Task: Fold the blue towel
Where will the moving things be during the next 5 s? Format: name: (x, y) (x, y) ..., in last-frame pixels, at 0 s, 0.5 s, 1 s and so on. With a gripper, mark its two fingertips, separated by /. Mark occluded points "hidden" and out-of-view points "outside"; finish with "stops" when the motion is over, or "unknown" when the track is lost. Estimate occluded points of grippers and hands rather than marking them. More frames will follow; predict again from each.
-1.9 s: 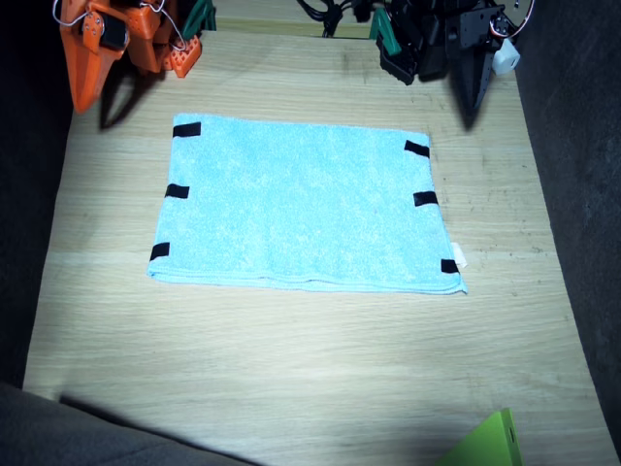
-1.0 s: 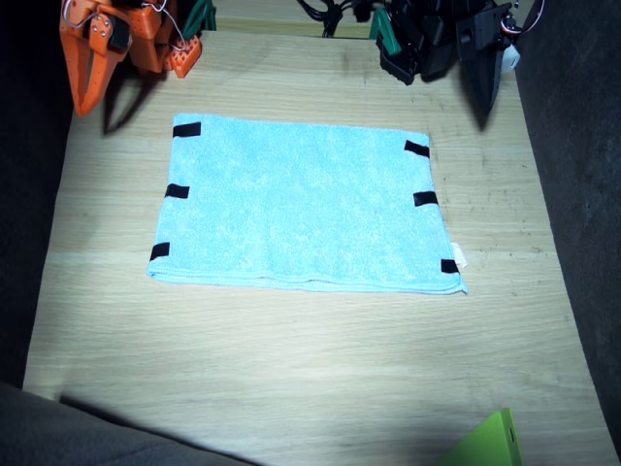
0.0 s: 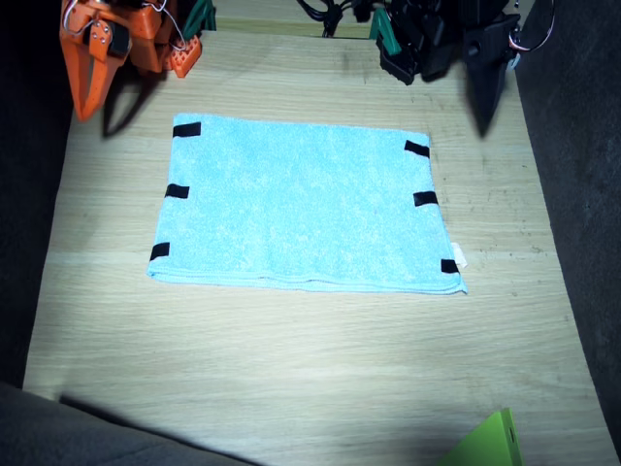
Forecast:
blue towel: (302, 206) (302, 206) (302, 206) (302, 206) (302, 206) (302, 206) (302, 206) (302, 206) (303, 204) (305, 205) (317, 206)
left gripper: (80, 120)/(84, 119) (109, 149)/(127, 151) (149, 169)/(168, 172) (161, 175)/(180, 177) (153, 172)/(168, 176) (165, 156)/(183, 159) (168, 175)/(185, 176) (163, 182)/(180, 183) (171, 180)/(181, 180) (179, 176)/(186, 176) (212, 161)/(219, 160)
right gripper: (481, 134)/(485, 132) (475, 153)/(478, 151) stops

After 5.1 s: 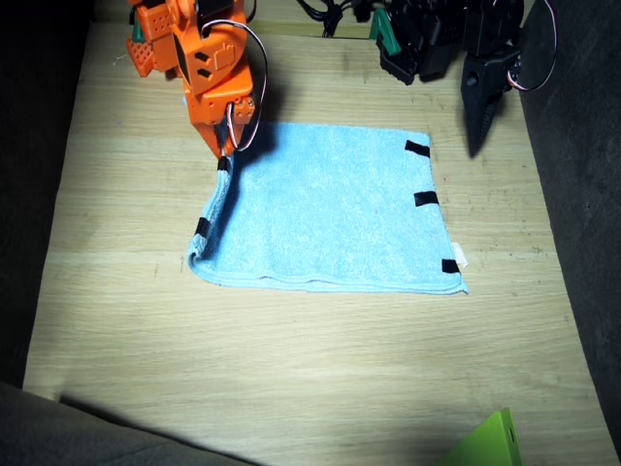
blue towel: (320, 206) (334, 206) (337, 206) (341, 206) stops
left gripper: (219, 157)/(227, 156) (252, 164)/(258, 162) (265, 174)/(270, 172) (278, 184)/(283, 181) (291, 194)/(295, 190) (301, 187)/(308, 180) (326, 121)/(330, 117) (282, 165)/(286, 162) (280, 149)/(284, 146) (277, 132)/(281, 129) (289, 123)/(292, 120)

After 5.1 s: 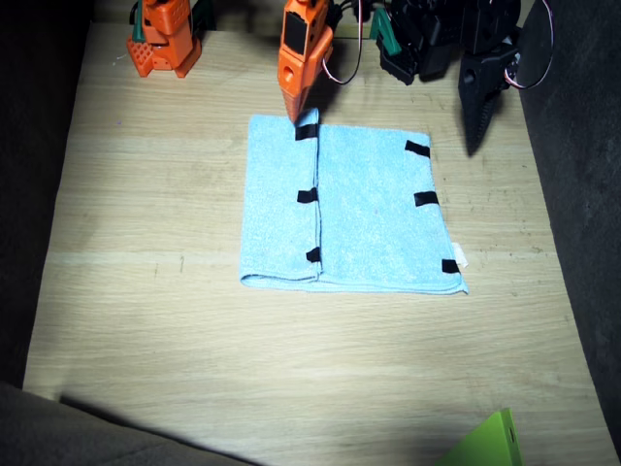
blue towel: (345, 207) (345, 207) (347, 207) (350, 206) (352, 206) (351, 206) (338, 206) (330, 206) (313, 207) (304, 209) (294, 213)
left gripper: (293, 123)/(296, 120) (309, 138)/(312, 134) (313, 155)/(316, 151) (319, 153)/(322, 149) (309, 168)/(312, 164) (286, 193)/(290, 190) (272, 195)/(276, 192) (263, 197)/(267, 194) (246, 200)/(250, 197) (237, 204)/(241, 201) (224, 213)/(229, 210)
right gripper: (469, 154)/(473, 152) (469, 154)/(473, 152) (469, 154)/(474, 152) (469, 154)/(476, 151) (469, 153)/(479, 150) stops

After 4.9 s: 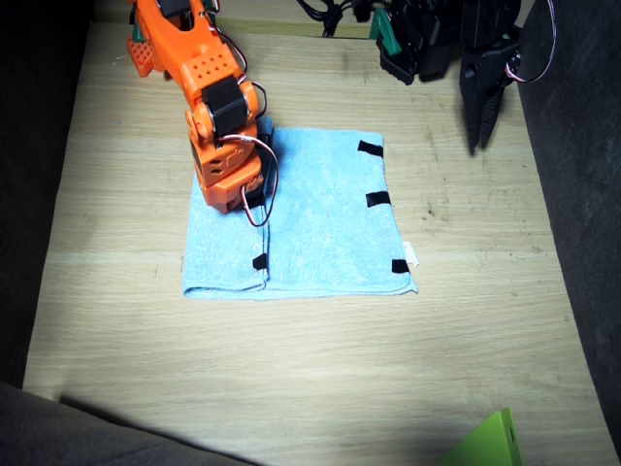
left gripper: (224, 213)/(229, 210) (223, 215)/(228, 212) (178, 184)/(183, 182) (103, 131)/(109, 130) (83, 131)/(88, 130) (85, 154)/(90, 153) (89, 157)/(94, 156) (93, 160)/(98, 159) stops
right gripper: (472, 152)/(483, 149) (470, 153)/(481, 149) (467, 154)/(478, 150) (462, 156)/(474, 150) (433, 166)/(452, 162) (406, 176)/(429, 176) (391, 182)/(414, 184) (376, 188)/(400, 191) (370, 185)/(396, 189) (364, 182)/(391, 187) (361, 181)/(390, 186)

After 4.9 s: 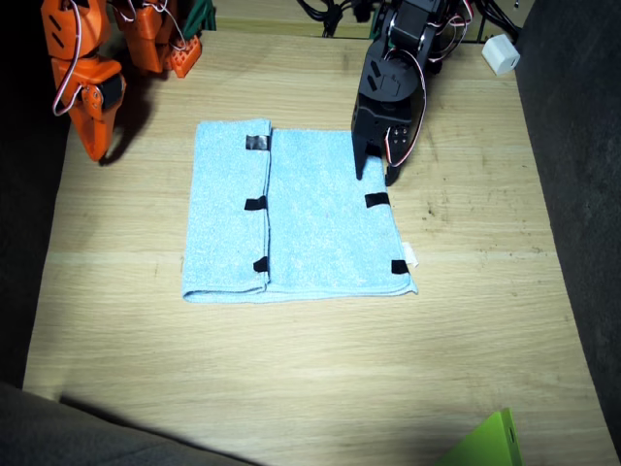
left gripper: (94, 161)/(99, 160) (91, 158)/(96, 157) (91, 158)/(96, 157) (89, 157)/(94, 156) (87, 156)/(92, 155) (80, 152)/(85, 151) (81, 152)/(86, 151) (83, 152)/(88, 151) (87, 155)/(92, 154) stops
right gripper: (359, 180)/(388, 185) (367, 186)/(393, 188) (362, 187)/(382, 186) (362, 188)/(375, 185) (369, 182)/(390, 182) (371, 179)/(378, 176) (375, 179)/(381, 177) (377, 181)/(387, 179) (376, 185)/(397, 183) (375, 188)/(403, 187) (370, 191)/(388, 190)

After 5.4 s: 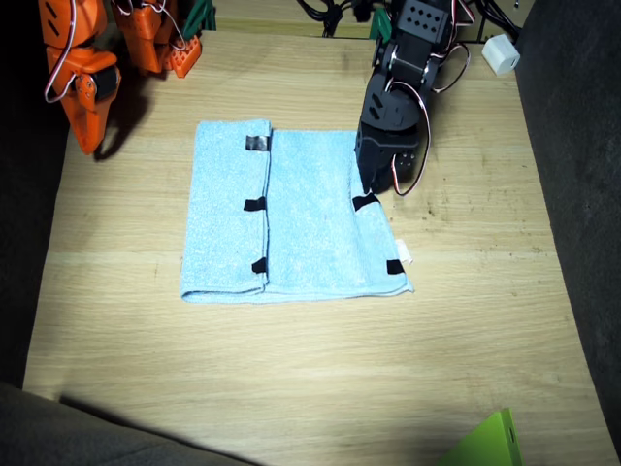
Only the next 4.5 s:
blue towel: (288, 214) (284, 213) (280, 213) (278, 212) (275, 201) (275, 194) (271, 193) (269, 196) (267, 200) (260, 203)
right gripper: (366, 194)/(376, 192) (351, 184)/(362, 187) (337, 179)/(350, 184) (333, 180)/(344, 183) (316, 142)/(325, 147) (312, 122)/(320, 126) (300, 120)/(308, 126) (299, 135)/(308, 142) (298, 149)/(308, 158) (280, 142)/(291, 148)

